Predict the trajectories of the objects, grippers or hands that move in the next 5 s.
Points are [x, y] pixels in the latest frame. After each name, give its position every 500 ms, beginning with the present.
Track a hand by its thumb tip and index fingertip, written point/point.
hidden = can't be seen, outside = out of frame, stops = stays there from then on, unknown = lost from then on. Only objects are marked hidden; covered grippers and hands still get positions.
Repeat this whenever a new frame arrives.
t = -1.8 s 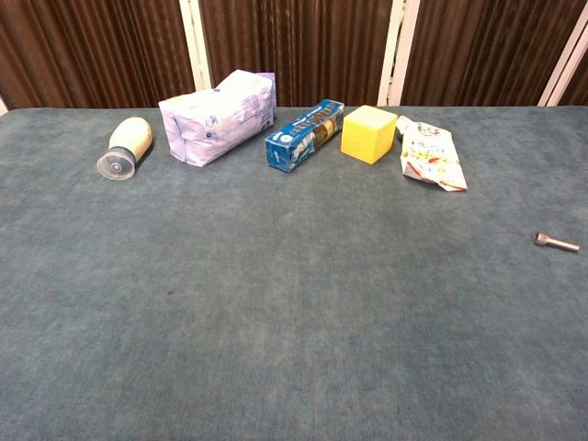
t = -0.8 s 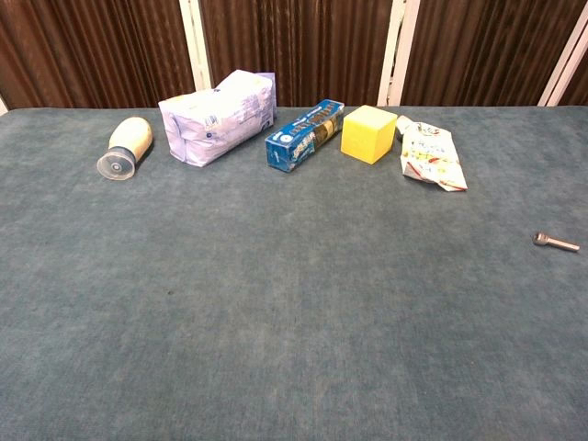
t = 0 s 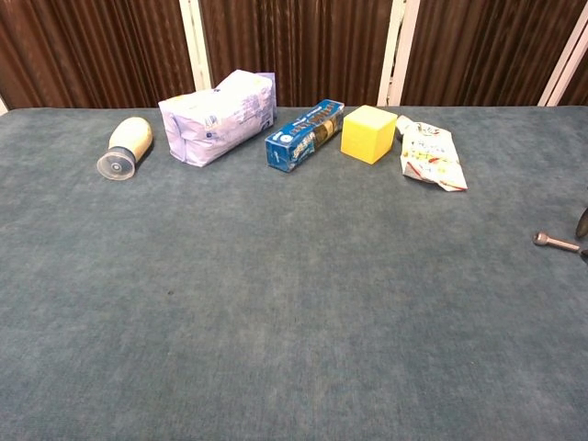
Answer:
silver metal bolt: [555, 242] [551, 241] [547, 240] [546, 240] [548, 239] [555, 233] stops
black and silver robot hand: [582, 254]/[579, 236] [576, 252]/[572, 239] [571, 255]/[566, 242] [564, 254]/[559, 243] [563, 249]/[559, 240] [572, 236]/[568, 228] [579, 231]/[576, 223] [579, 230]/[574, 222] [575, 226]/[568, 218] [574, 222]/[563, 214] [576, 221]/[561, 212]

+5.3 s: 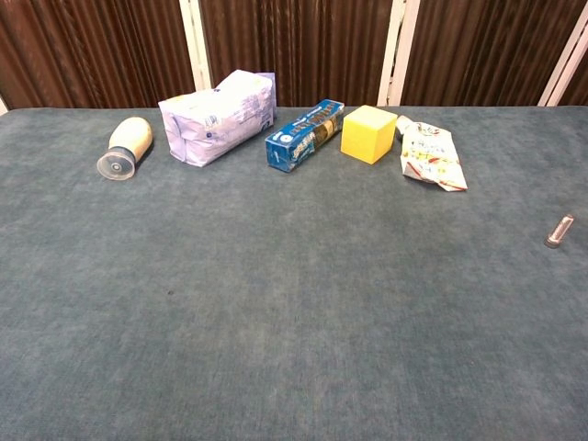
black and silver robot hand: outside [586, 201]/[570, 159] [565, 226]/[544, 190] [561, 239]/[539, 203] [557, 246]/[535, 210] [560, 250]/[537, 214] [560, 249]/[537, 213] [560, 250]/[535, 214] [560, 248]/[533, 209] [567, 236]/[542, 195] [576, 225]/[553, 182]

